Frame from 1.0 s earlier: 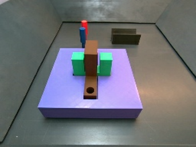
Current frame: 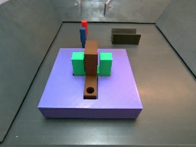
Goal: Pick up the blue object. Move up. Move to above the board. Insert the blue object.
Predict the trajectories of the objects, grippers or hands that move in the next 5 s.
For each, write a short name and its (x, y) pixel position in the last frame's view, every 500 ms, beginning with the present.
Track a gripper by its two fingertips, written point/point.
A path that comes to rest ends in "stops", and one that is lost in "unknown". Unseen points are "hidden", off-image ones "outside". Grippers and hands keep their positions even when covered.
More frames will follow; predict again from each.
blue peg: (83, 39) (83, 39) (83, 39) (83, 39) (83, 39) (83, 39) (80, 39) (80, 39) (80, 38) (79, 30) (77, 9)
gripper: (104, 15)/(81, 14) (100, 25)/(78, 24) (95, 29)/(72, 28) (91, 34)/(69, 33) (91, 38)/(69, 36) (90, 38)/(69, 37) (84, 39)/(75, 38) (85, 39)/(75, 38) (85, 38)/(75, 37) (85, 30)/(75, 29) outside

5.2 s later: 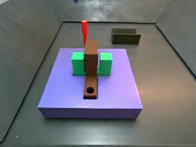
blue peg: (76, 0) (83, 0) (89, 0) (93, 3) (93, 11) (92, 24) (90, 39) (91, 45) (94, 60) (93, 66) (92, 70)
gripper: outside outside outside outside outside (102, 22)/(81, 21) (100, 37)/(79, 36) (101, 43)/(81, 42) (103, 58)/(84, 57) (104, 69)/(85, 68) (100, 70)/(82, 69)

